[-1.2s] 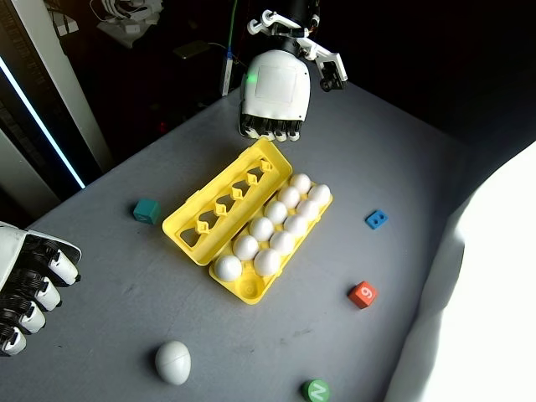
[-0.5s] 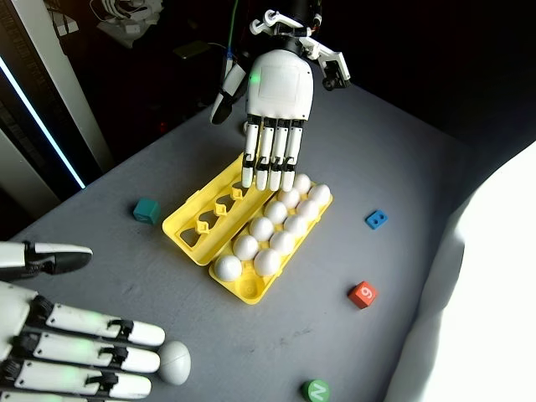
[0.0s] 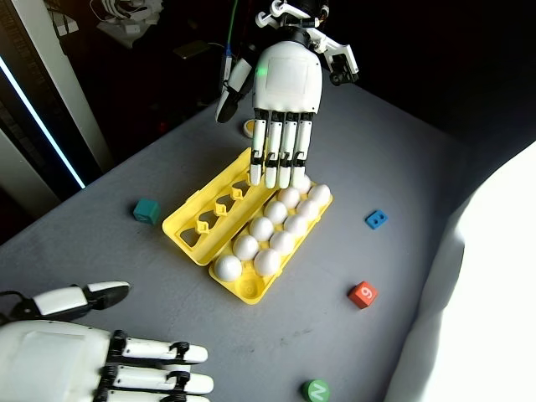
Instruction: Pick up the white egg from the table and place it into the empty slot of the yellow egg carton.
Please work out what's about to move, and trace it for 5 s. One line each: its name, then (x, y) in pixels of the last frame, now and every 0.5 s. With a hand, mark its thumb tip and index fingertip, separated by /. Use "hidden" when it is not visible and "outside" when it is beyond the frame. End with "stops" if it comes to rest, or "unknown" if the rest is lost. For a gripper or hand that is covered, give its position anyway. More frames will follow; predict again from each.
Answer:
white egg: (173, 363) (173, 363) (173, 363) (173, 361) (173, 359) (175, 356) (205, 325) (243, 289) hidden hidden hidden
left robot hand: (129, 288)/(206, 355) (141, 325)/(202, 364) (152, 358)/(196, 371) (154, 355)/(194, 369) (155, 352)/(193, 367) (159, 347)/(194, 363) (189, 315)/(222, 331) (233, 270)/(262, 281) (240, 263)/(270, 271) (233, 265)/(267, 277) (199, 271)/(240, 304)

